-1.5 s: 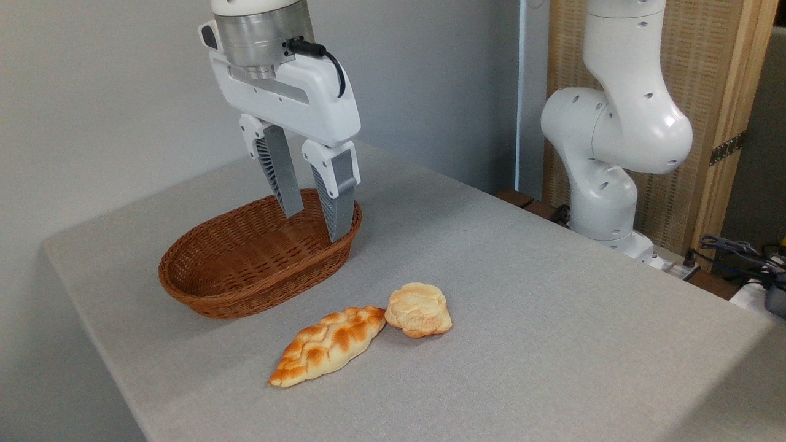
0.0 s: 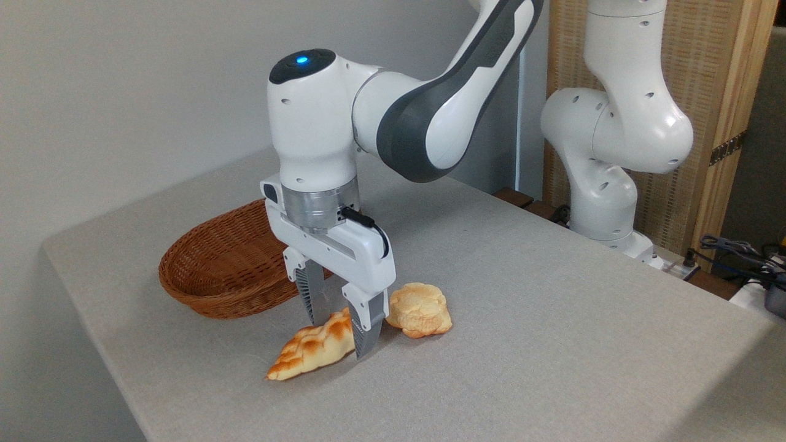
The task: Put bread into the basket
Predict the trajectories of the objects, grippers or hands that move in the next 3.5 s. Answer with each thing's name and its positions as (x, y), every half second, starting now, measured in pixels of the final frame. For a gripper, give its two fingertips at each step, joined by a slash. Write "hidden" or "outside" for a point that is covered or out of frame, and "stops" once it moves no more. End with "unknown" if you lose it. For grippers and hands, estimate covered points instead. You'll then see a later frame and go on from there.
long braided bread: (324, 341) (323, 341) (326, 329) (282, 252) (265, 239) (258, 247) (252, 254) (252, 254)
robot gripper: (319, 327)/(362, 357) (319, 332)/(347, 353) (322, 320)/(342, 335) (276, 241)/(293, 255) (262, 219)/(285, 236) (259, 216)/(291, 236) (257, 212)/(296, 236) (281, 206)/(324, 232)

